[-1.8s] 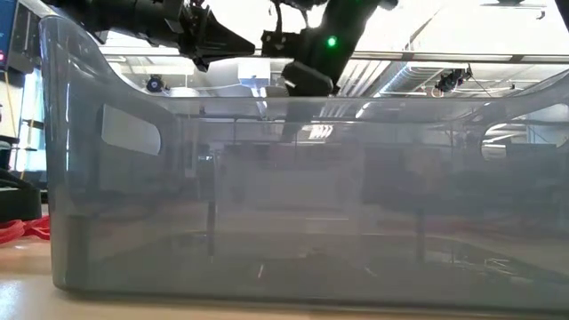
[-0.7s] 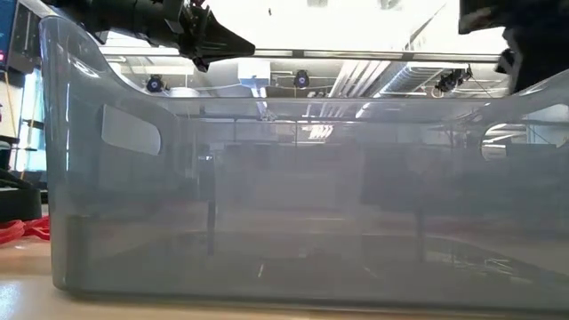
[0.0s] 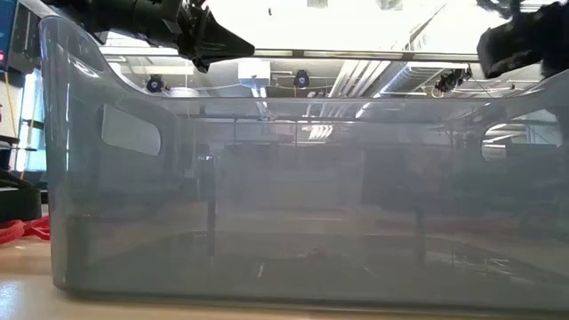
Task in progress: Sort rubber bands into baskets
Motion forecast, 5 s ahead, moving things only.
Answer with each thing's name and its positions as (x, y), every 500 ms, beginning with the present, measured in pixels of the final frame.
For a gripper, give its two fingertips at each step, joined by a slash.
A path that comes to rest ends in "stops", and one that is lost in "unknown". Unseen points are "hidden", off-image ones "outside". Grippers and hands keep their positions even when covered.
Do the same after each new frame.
green rubber band: hidden hidden hidden (549, 111) (476, 47) (382, 16) (404, 79) (363, 145) (344, 222) (309, 245) (309, 245)
robot's right gripper: outside outside outside (546, 66)/(546, 66) outside outside outside (332, 16)/(332, 16) (337, 11)/(332, 40) (378, 5)/(377, 7) (371, 70)/(371, 70)

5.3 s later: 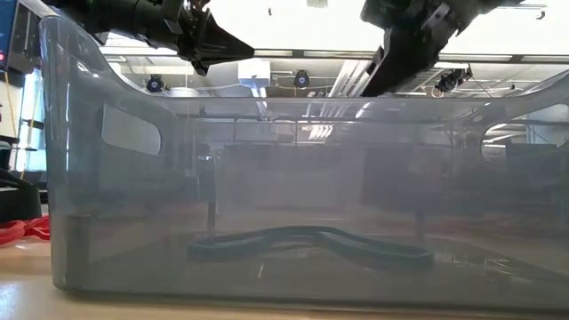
robot's left gripper: (256, 39)/(256, 39) (265, 46)/(265, 46) (272, 73)/(272, 73) (272, 77)/(272, 77) (272, 76)/(272, 76) (273, 74)/(273, 74) (272, 75)/(272, 75) (270, 83)/(270, 83) (270, 85)/(270, 85) (272, 78)/(272, 78) (272, 78)/(272, 78)
robot's right gripper: (364, 97)/(364, 97) (367, 123)/(367, 123) (394, 149)/(396, 149) (406, 185)/(411, 183) (403, 191)/(404, 191) (385, 164)/(385, 164) (364, 113)/(364, 113) (386, 119)/(386, 119) (348, 112)/(348, 112) (310, 95)/(310, 95) (285, 130)/(285, 130)

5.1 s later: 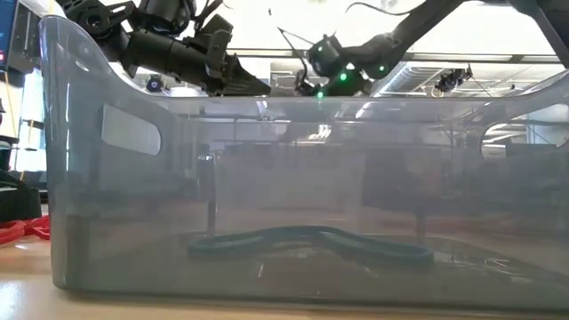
robot's right gripper: (286, 138)/(286, 138) (307, 158)/(308, 158) (302, 148)/(309, 147) (313, 119)/(313, 119) (351, 133)/(351, 133) (375, 176)/(381, 176) (380, 201)/(387, 201) (375, 190)/(376, 190) (352, 132)/(352, 132) (306, 130)/(306, 130) (296, 165)/(296, 165)

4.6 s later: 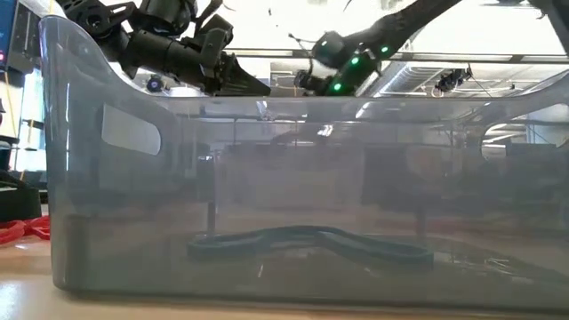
robot's left gripper: (272, 80)/(272, 80) (272, 80)/(272, 80) (271, 79)/(271, 79) (268, 76)/(268, 76) (247, 83)/(247, 83) (195, 115)/(195, 115) (173, 135)/(173, 135) (152, 152)/(154, 152) (160, 167)/(164, 169) (155, 178)/(158, 180) (160, 172)/(160, 172)
robot's right gripper: (301, 138)/(301, 138) (298, 168)/(298, 168) (296, 166)/(300, 165) (305, 139)/(305, 139) (333, 119)/(333, 119) (338, 113)/(338, 113) stops

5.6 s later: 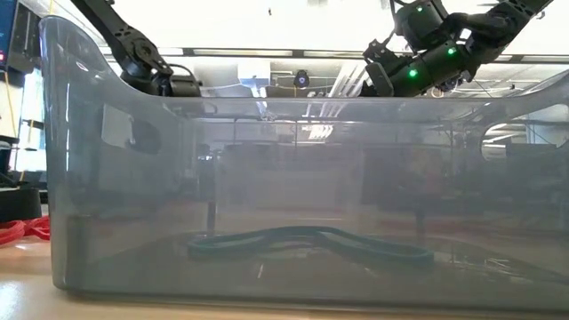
robot's left gripper: (154, 177)/(156, 178) (151, 187)/(152, 188) (172, 165)/(172, 165) (223, 122)/(223, 122) (269, 112)/(269, 112) (283, 142)/(283, 142) (283, 146)/(284, 146) (286, 144)/(287, 144) (305, 132)/(305, 132) (309, 124)/(309, 124) (317, 115)/(317, 115)

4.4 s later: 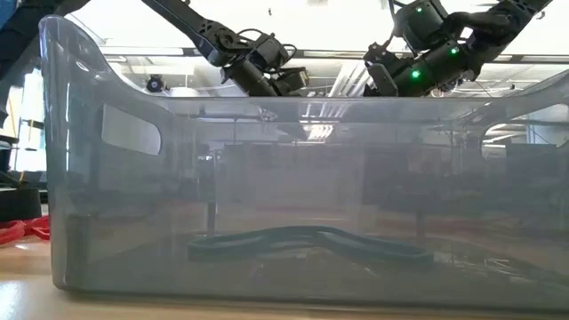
robot's left gripper: (306, 127)/(306, 127) (318, 118)/(318, 118) (319, 104)/(319, 104) (263, 88)/(263, 88) (194, 98)/(194, 98) (157, 145)/(158, 145) (143, 163)/(149, 166) (134, 176)/(141, 182) (135, 177)/(142, 183) (147, 181)/(153, 184) (156, 187)/(159, 189)

